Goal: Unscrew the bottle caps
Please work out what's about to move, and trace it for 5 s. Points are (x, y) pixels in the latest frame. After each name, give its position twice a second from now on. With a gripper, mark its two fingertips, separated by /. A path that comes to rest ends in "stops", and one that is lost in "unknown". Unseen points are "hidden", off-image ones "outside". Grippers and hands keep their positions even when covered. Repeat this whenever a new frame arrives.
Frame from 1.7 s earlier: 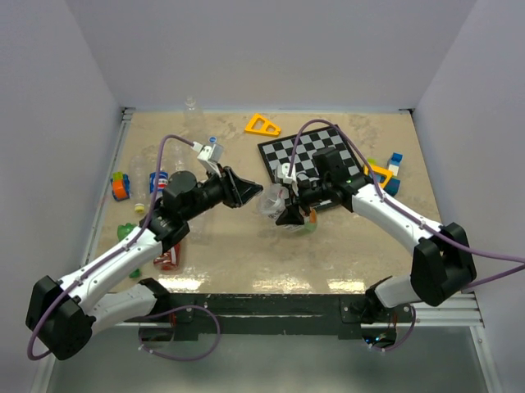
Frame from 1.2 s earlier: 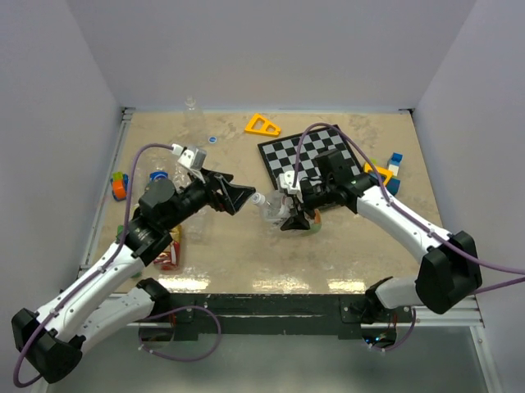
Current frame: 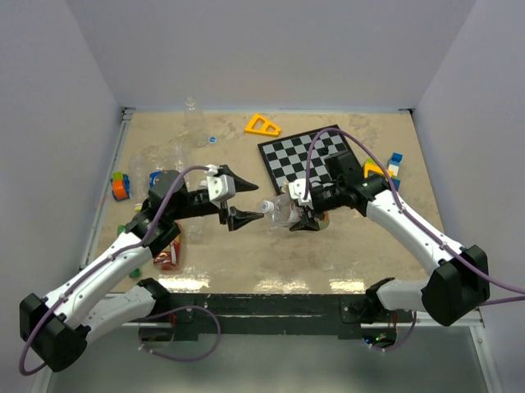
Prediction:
robot's left gripper: (258, 188)/(263, 213) (267, 198)/(268, 211) (268, 198)/(269, 207) (258, 198)/(263, 199) (235, 186)/(256, 197) (248, 193)/(256, 225) (263, 199)/(265, 217) (265, 203)/(266, 214) (260, 203)/(265, 208) (255, 200)/(255, 200) (247, 197)/(263, 205)

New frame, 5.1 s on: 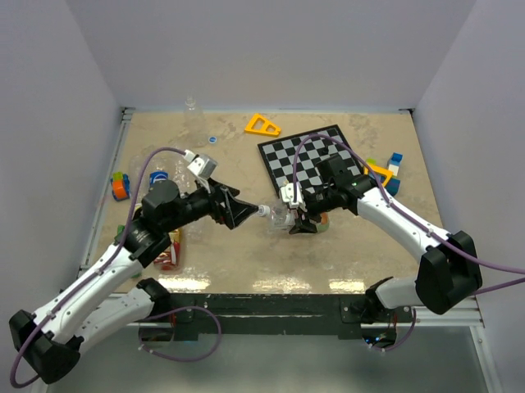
robot's left gripper: (239, 191)/(257, 206) (232, 192)/(248, 221) (240, 193)/(252, 227) (244, 194)/(255, 227) (245, 194)/(255, 227) (246, 194)/(256, 227) (247, 195)/(256, 227) (248, 195)/(256, 227) (253, 193)/(260, 225) (263, 203)/(265, 221) (266, 208)/(267, 218)

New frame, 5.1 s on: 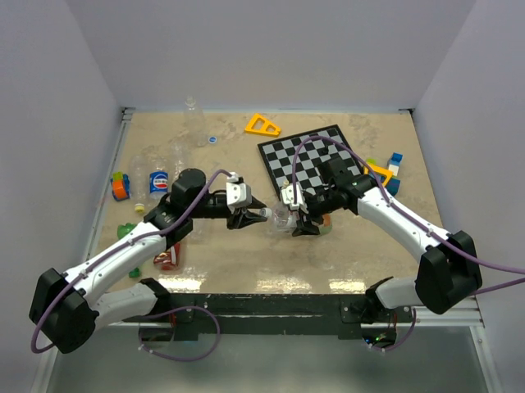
robot's left gripper: (266, 208)/(267, 218) (258, 210)/(263, 213) (250, 202)/(263, 213) (231, 191)/(246, 221) (242, 192)/(251, 227) (254, 197)/(258, 229) (265, 200)/(266, 219) (267, 207)/(267, 218) (263, 206)/(266, 214) (258, 206)/(266, 211) (231, 178)/(250, 204)

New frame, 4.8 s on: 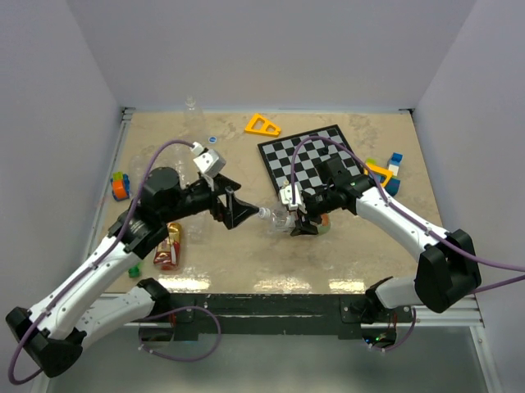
robot's left gripper: (241, 186)/(258, 207) (237, 177)/(251, 211) (249, 182)/(258, 217) (250, 184)/(258, 219) (251, 188)/(258, 223) (260, 196)/(264, 226) (263, 206)/(265, 221) (264, 210)/(265, 220) (258, 208)/(264, 211) (246, 192)/(261, 205) (235, 177)/(252, 208)

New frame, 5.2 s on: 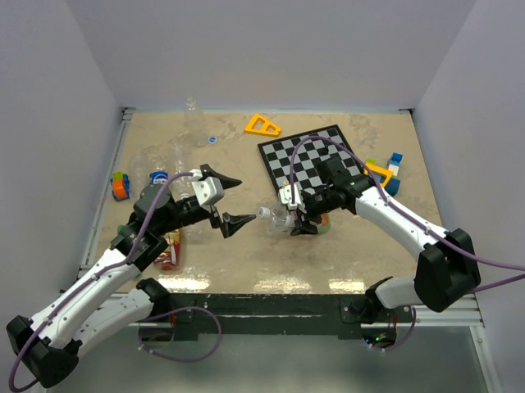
robot's left gripper: (241, 182)/(255, 214) (258, 190)/(264, 220) (262, 203)/(264, 217) (266, 206)/(267, 215) (260, 206)/(265, 208) (247, 193)/(263, 203) (226, 179)/(246, 208) (246, 188)/(256, 221) (250, 191)/(257, 226) stops

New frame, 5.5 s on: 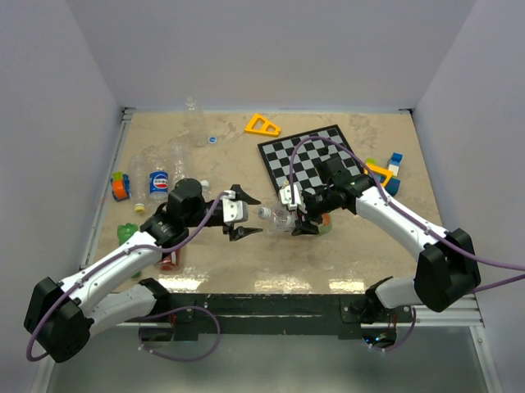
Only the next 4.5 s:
robot's left gripper: (260, 203)/(263, 229) (264, 207)/(265, 225) (265, 208)/(266, 215) (260, 206)/(265, 207) (236, 186)/(258, 195) (229, 182)/(248, 208) (248, 185)/(257, 218) (251, 189)/(258, 222) (253, 190)/(259, 224) (257, 195)/(261, 226)

